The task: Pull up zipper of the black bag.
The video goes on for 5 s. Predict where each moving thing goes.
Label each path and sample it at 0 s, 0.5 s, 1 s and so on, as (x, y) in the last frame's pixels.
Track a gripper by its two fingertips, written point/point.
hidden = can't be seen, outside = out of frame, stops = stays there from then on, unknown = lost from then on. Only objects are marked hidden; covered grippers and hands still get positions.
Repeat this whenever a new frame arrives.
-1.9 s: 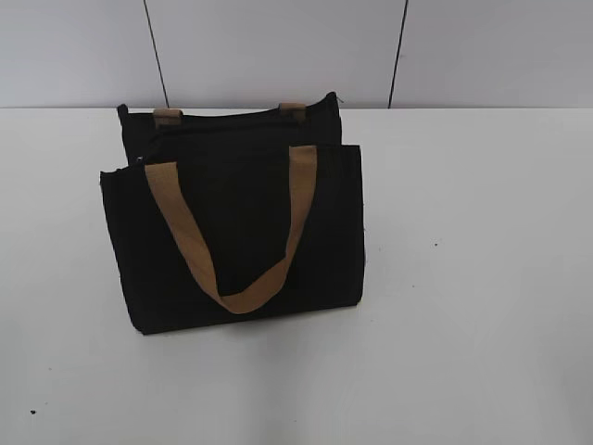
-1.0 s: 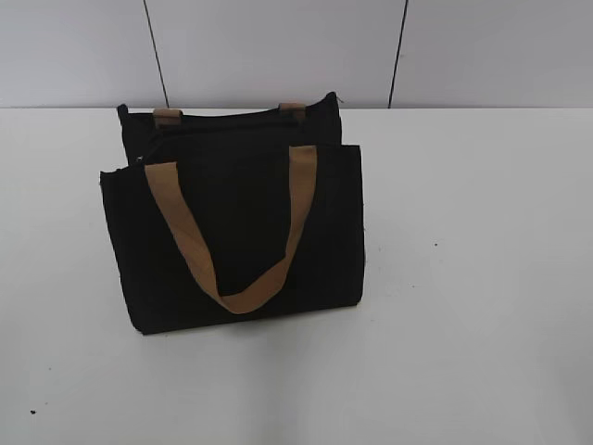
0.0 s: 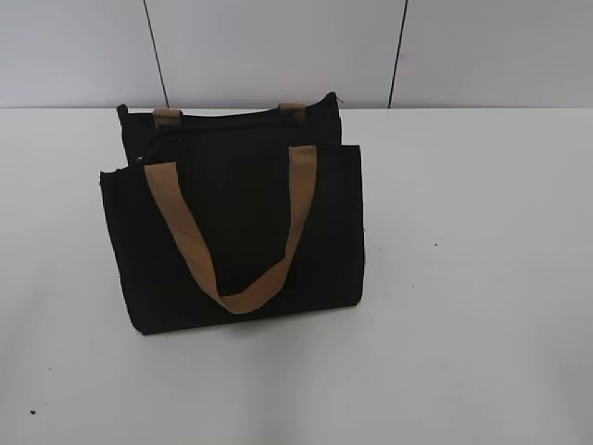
metal zipper pull: (140, 159) (140, 159) (140, 159) (140, 159) (140, 159) (140, 156) (132, 146) (123, 137) (125, 136) (127, 132) (129, 132)
robot's left gripper: outside outside outside (98, 208)/(120, 221) (141, 213)/(158, 226) (160, 216)/(162, 217) (112, 159)/(115, 161) (56, 90)/(59, 91) (63, 83)/(66, 85) (64, 71)/(67, 72) (64, 71)/(67, 72)

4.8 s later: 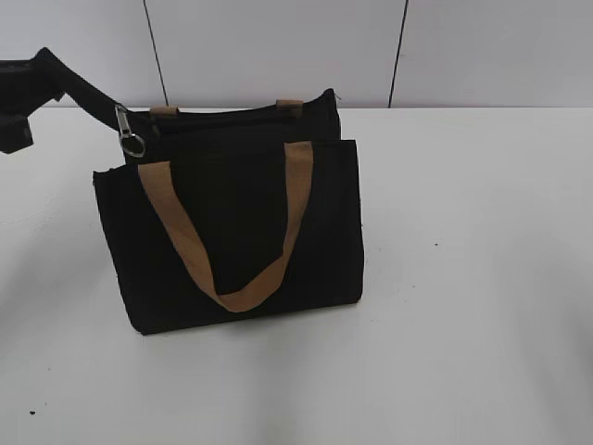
metal zipper pull: (129, 132) (129, 132) (129, 132) (129, 132) (129, 133) (127, 132) (123, 131) (118, 120) (129, 109) (162, 127) (216, 133)
robot's left gripper: (64, 71)/(67, 72) (64, 71)/(67, 72) (64, 70)/(67, 72) (64, 70)/(67, 72) (64, 70)/(67, 72) (64, 70)/(67, 72) (66, 66)/(69, 67) (66, 68)/(68, 69) (48, 94)/(51, 95) stops
robot's right gripper: outside (580, 140)/outside (291, 142)/(335, 118) (152, 133)/(187, 115) (116, 156)/(146, 139) (115, 156)/(135, 147) (115, 154)/(134, 148) (127, 151)/(127, 151) (126, 114)/(126, 114) (192, 135)/(192, 135) (245, 144)/(245, 144)

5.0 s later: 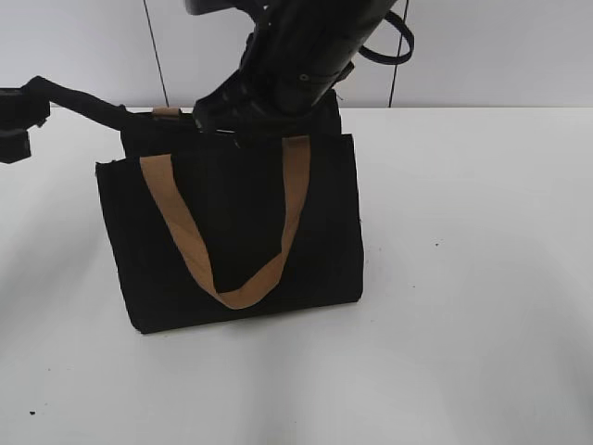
metal zipper pull: (221, 133) (266, 128) (302, 124) (300, 128) stops
robot's left gripper: (46, 98)/(49, 99) (44, 102)/(47, 102) (45, 104)/(48, 104) (23, 125)/(41, 130) outside/(17, 318) outside/(17, 387) outside stops
robot's right gripper: (249, 144)/(249, 144) (304, 132)/(304, 132) (342, 133)/(342, 133) (326, 130)/(346, 111) (342, 107)/(388, 70) outside outside stops

